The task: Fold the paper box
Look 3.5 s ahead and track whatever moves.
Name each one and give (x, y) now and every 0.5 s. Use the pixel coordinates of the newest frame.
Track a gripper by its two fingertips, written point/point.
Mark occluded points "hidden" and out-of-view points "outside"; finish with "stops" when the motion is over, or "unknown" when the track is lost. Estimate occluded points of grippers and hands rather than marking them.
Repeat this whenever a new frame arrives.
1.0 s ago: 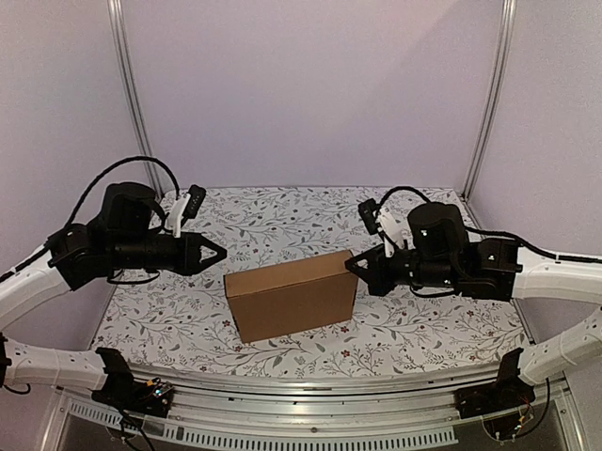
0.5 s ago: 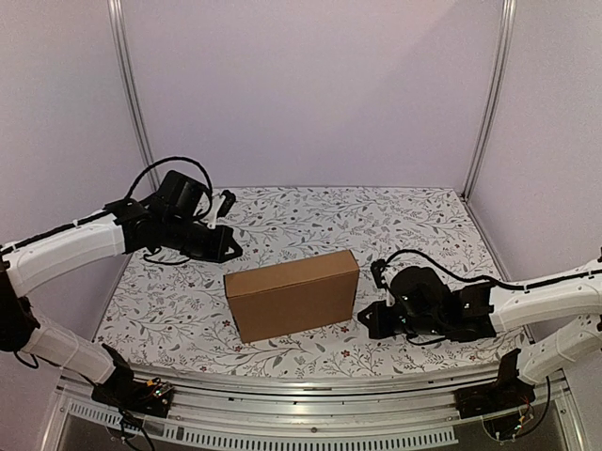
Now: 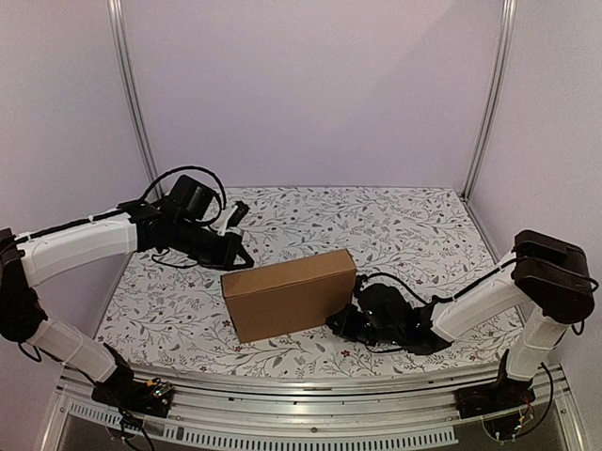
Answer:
brown cardboard box: (290, 296) (275, 289) (275, 286) (299, 296) (314, 309) stops
robot's left gripper: (252, 264)/(252, 264) (251, 273)/(251, 273) (256, 265)/(256, 265) (289, 268)/(289, 268) (292, 269)/(292, 269) (255, 251)/(276, 252) (201, 206)/(237, 211) (164, 188)/(201, 196)
robot's right gripper: (327, 320)/(327, 320) (307, 289)/(307, 289) (300, 276)/(300, 276) (328, 296)/(328, 296) (372, 296)/(373, 296) (382, 245)/(409, 247) (403, 214)/(444, 209) (439, 192)/(483, 188)

